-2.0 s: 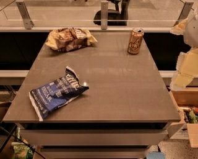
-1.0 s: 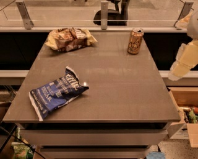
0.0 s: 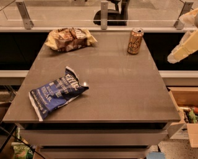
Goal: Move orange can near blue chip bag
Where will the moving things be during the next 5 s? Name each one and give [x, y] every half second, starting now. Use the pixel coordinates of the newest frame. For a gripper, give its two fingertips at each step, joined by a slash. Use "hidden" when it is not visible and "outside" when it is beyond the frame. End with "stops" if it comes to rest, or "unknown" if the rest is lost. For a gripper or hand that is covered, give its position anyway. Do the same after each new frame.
robot gripper with yellow fingers: [170, 60]/[180, 19] [170, 55]/[180, 17] [168, 55]/[180, 17] [162, 58]/[179, 23] [160, 57]/[180, 26] [157, 54]/[177, 28] [151, 54]/[169, 31] [145, 55]/[162, 33] [141, 54]/[158, 33] [138, 53]/[156, 33] [136, 49]/[155, 30]

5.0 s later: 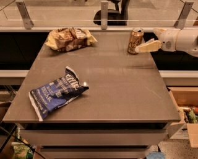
orange soda can: [136, 41] [136, 41] [136, 41] [134, 41] [131, 42] [130, 42] [129, 42] [128, 40] [127, 38] [124, 41] [119, 49]
robot gripper with yellow fingers: [136, 49]/[155, 30] [131, 49]/[148, 30] [127, 49]/[144, 30] [125, 46]/[137, 32] [125, 43]/[130, 34] [124, 42]/[130, 34] [123, 42]/[129, 34] [122, 41]/[128, 32] [121, 40]/[127, 30] [117, 43]/[123, 33] [111, 51]/[117, 41]

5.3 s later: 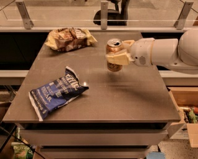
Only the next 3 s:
orange soda can: [115, 55] [107, 62] [101, 67] [99, 72] [97, 73] stops
robot gripper with yellow fingers: [107, 57]/[113, 46] [99, 64]/[106, 53] [93, 70]/[100, 58] [90, 73]/[98, 62] [88, 75]/[96, 64] [88, 75]/[95, 64] [86, 75]/[96, 63]

